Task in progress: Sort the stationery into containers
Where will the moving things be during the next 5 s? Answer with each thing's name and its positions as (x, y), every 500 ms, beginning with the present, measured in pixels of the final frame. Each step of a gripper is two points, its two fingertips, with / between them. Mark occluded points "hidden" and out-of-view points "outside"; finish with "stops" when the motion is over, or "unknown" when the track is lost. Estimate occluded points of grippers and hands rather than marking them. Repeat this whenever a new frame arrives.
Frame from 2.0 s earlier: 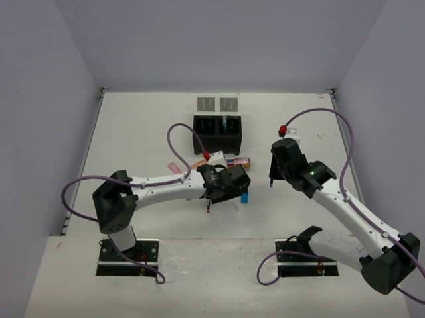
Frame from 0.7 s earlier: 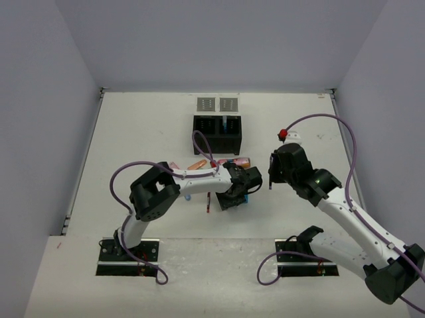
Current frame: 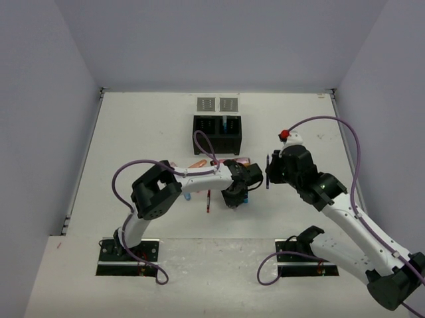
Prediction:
dark purple pen: (268, 172) (238, 193) (219, 198) (216, 189) (215, 188) (214, 186) (216, 186) (216, 182) (215, 176) (215, 174) (216, 178)
clear pen cap: (235, 207) hidden hidden hidden hidden hidden hidden (214, 162) (213, 160) (212, 159) (212, 166)
robot's left gripper: (233, 206)/(234, 206) (213, 181)/(214, 181) (211, 162)/(212, 162) (213, 163)/(214, 163) (213, 165)/(214, 165) (213, 167)/(215, 167) (215, 170)/(216, 170) (216, 167)/(217, 167) (212, 165)/(217, 166) (213, 166)/(223, 170) (212, 164)/(220, 169)
robot's right gripper: (268, 169)/(269, 169) (238, 193)/(239, 192) (219, 197)/(220, 196) (215, 188)/(216, 188) (214, 187)/(214, 186) (213, 185)/(214, 185) (215, 186)/(216, 185) (216, 182)/(217, 182) (215, 179)/(216, 178) (214, 175)/(215, 174) (216, 174)/(217, 174)

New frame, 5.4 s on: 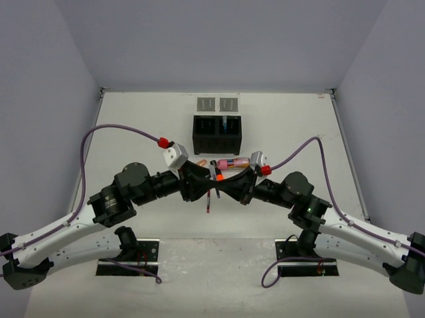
clear pen cap: (212, 171) (214, 176) (216, 178) (217, 177) (217, 176) (220, 176) (219, 175) (214, 175) (215, 174) (215, 171) (213, 170)
robot's left gripper: (212, 171)/(219, 181) (219, 178)/(221, 186) (222, 181)/(223, 183) (223, 181)/(224, 184) (223, 179)/(223, 181) (225, 178)/(227, 185) (225, 182)/(225, 183) (221, 183)/(221, 183) (222, 180)/(222, 181) (220, 171)/(225, 191) (213, 164)/(220, 184)
robot's right gripper: (215, 184)/(216, 183) (219, 189)/(219, 188) (218, 191)/(218, 190) (218, 191)/(218, 190) (218, 190)/(218, 188) (218, 189)/(218, 188) (218, 188)/(219, 187) (213, 193)/(214, 183) (207, 193)/(207, 191) stops

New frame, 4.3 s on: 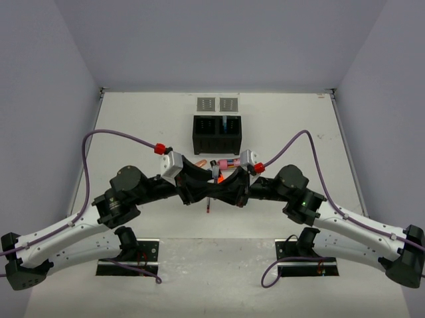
dark purple pen: (215, 183) (214, 181) (213, 183) (212, 184) (213, 184) (213, 182) (208, 177) (211, 173) (213, 166) (215, 154) (218, 142)
clear pen cap: (215, 172) (214, 169) (211, 171) (210, 172) hidden (209, 173) (204, 166) (209, 161) (212, 154) (214, 142) (217, 132)
robot's left gripper: (220, 175)/(223, 185) (215, 168)/(220, 188) (213, 159)/(220, 175) (216, 165)/(218, 170) (219, 169)/(220, 171) (213, 160)/(214, 162) (208, 159)/(209, 160) (205, 148)/(221, 169) (157, 136)/(174, 142) (173, 138)/(197, 143) (154, 150)/(178, 155)
robot's right gripper: (207, 192)/(207, 190) (207, 191)/(207, 189) (205, 195)/(205, 193) (205, 195)/(205, 193) (207, 194)/(207, 192) (204, 183)/(205, 181) (199, 178)/(199, 176) (202, 177)/(203, 175) (204, 168)/(205, 166) (216, 137)/(217, 136) (231, 103)/(232, 103)

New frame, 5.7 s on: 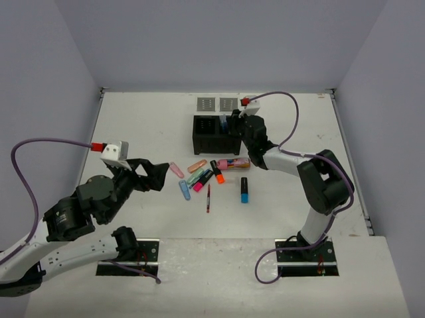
blue pen: (199, 178) (199, 178) (199, 178) (199, 178) (199, 178) (199, 178) (199, 179) (199, 180) (197, 168) (186, 167) (176, 178)
robot's left gripper: (143, 159)/(168, 163) (144, 162)/(170, 165) (151, 171)/(178, 172) (184, 177)/(195, 179) (198, 172)/(201, 173) (199, 174)/(201, 175) (199, 176)/(202, 177) (200, 176)/(201, 176) (198, 165)/(199, 165) (184, 164)/(185, 164) (175, 175)/(176, 176)
robot's right gripper: (228, 118)/(233, 117) (234, 114)/(241, 114) (237, 159)/(247, 157) (248, 176)/(257, 175) (248, 181)/(256, 179) (247, 180)/(254, 178) (247, 180)/(254, 178) (247, 180)/(254, 178) (243, 183)/(248, 181) (234, 177)/(239, 177) (236, 179)/(240, 178)

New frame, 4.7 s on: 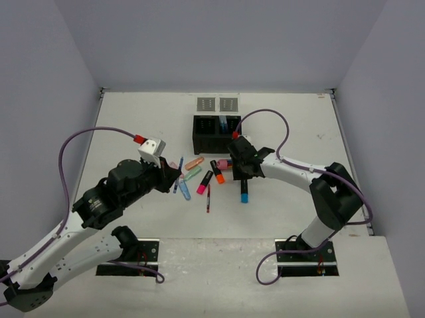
blue pen: (178, 175) (175, 179) (175, 180) (178, 181) (191, 183) (208, 186) (222, 188) (222, 187) (223, 189) (222, 186) (220, 185)
clear pen cap: (237, 182) (237, 182) (237, 182) (237, 182) hidden hidden (230, 158) (228, 161) (230, 158) (228, 161) (225, 162)
robot's left gripper: (179, 171)/(180, 171) (177, 176)/(178, 176) (177, 176)/(178, 177) (178, 177)/(179, 177) (202, 183)/(202, 183) (222, 186)/(222, 187) (223, 184)/(223, 185) (223, 184)/(223, 185) (224, 186)/(224, 187) (222, 182)/(223, 183) (222, 182)/(222, 183)
robot's right gripper: (236, 177)/(240, 177) (237, 180)/(241, 180) (237, 181)/(241, 181) (238, 180)/(240, 179) (241, 150)/(242, 150) (236, 154)/(236, 153) (227, 161)/(227, 160) (226, 162)/(226, 161) (227, 160)/(227, 159) (226, 163)/(226, 162) (223, 164)/(224, 163)

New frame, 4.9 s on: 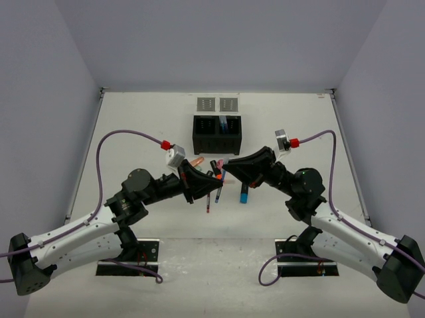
blue pen: (220, 185) (220, 184) (220, 184) (221, 180) (222, 177) (222, 175) (221, 174) (221, 177) stops
robot's left gripper: (222, 182)/(222, 183) (220, 180)/(221, 180) (221, 180)/(221, 181) (221, 178)/(222, 179) (224, 175)/(225, 177) (230, 180)/(230, 181) (227, 179)/(227, 180) (228, 185)/(228, 186) stops
robot's right gripper: (223, 164)/(224, 163) (222, 166)/(222, 164) (222, 167)/(222, 164) (220, 171)/(220, 167) (221, 169)/(221, 168) (221, 166)/(222, 165) (220, 173)/(222, 161) (228, 156)/(231, 145) (222, 157)/(224, 149) (222, 159)/(223, 157) (220, 162)/(221, 160)

